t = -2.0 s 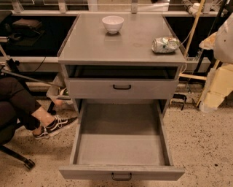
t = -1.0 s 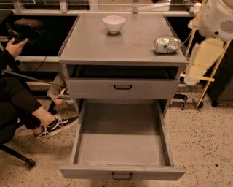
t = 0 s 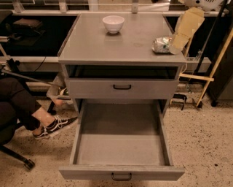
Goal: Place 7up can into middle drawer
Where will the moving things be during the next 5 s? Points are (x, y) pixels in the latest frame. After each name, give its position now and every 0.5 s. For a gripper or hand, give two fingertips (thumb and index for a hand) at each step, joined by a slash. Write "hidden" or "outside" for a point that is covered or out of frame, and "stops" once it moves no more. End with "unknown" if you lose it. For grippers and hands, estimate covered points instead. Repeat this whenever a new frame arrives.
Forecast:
robot gripper with yellow fingers: (174, 52)/(179, 2) (173, 48)/(179, 5) (166, 47)/(170, 11) (155, 48)/(159, 14) (155, 45)/(160, 12) (161, 49)/(167, 18) (166, 53)/(173, 23) (163, 55)/(168, 26) (160, 55)/(167, 26) (157, 55)/(164, 27) (155, 58)/(161, 30)
human hand: outside (6, 78)/(17, 78) (20, 72)/(33, 74) outside (0, 89)/(8, 89) (11, 81)/(21, 83) (21, 73)/(34, 76) outside outside (19, 72)/(32, 75) outside

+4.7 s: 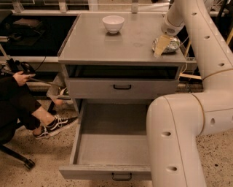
silver and green 7up can: (166, 45) (166, 45) (166, 45) (166, 45) (166, 45) (166, 45) (166, 45) (168, 43) (170, 43) (173, 42) (178, 39)
robot gripper with yellow fingers: (157, 56)/(163, 28) (154, 59)/(160, 31) (153, 60)/(158, 31) (160, 59)/(167, 30) (161, 58)/(169, 30) (159, 56)/(166, 30) (156, 55)/(164, 30) (158, 50)/(164, 36) (160, 49)/(165, 37) (163, 47)/(168, 36) (170, 43)/(173, 34)
human hand: (23, 72)/(35, 75) outside outside outside outside outside (9, 54)/(21, 57) outside outside outside outside

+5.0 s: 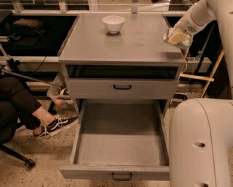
silver and green 7up can: (178, 39) (173, 39) (169, 39) (166, 36) (163, 32) (161, 27) (164, 15) (161, 20) (145, 44) (133, 66) (133, 68)
robot gripper with yellow fingers: (170, 43)/(173, 34) (167, 42)/(169, 33) (163, 41)/(165, 32) (161, 37)/(163, 28) (159, 33)/(161, 24) (159, 26)/(160, 17) (161, 14)/(161, 6) (157, 21)/(159, 12) (140, 47)/(143, 38) (126, 68)/(130, 59) (126, 69)/(130, 61)

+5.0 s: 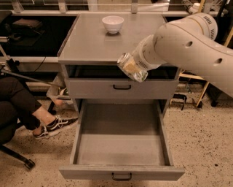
silver and green 7up can: (133, 68) (131, 94) (129, 115) (132, 128) (134, 137) (135, 141) (134, 140) (133, 140) (131, 142) stops
robot gripper with yellow fingers: (126, 69)/(130, 61) (123, 94)/(129, 87) (122, 115)/(127, 109) (125, 129)/(130, 122) (127, 136)/(132, 130) (128, 140)/(133, 133) (128, 140)/(133, 133) (127, 143)/(134, 131) (125, 149)/(135, 129) (121, 150)/(127, 129) (112, 152)/(116, 127)

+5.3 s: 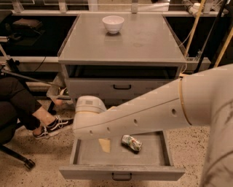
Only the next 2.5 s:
robot gripper with yellow fingers: (107, 152)/(111, 125) (111, 147)/(115, 121) (124, 134)/(130, 110) (158, 119)/(166, 89) (175, 102)/(185, 67) (178, 104)/(189, 62)

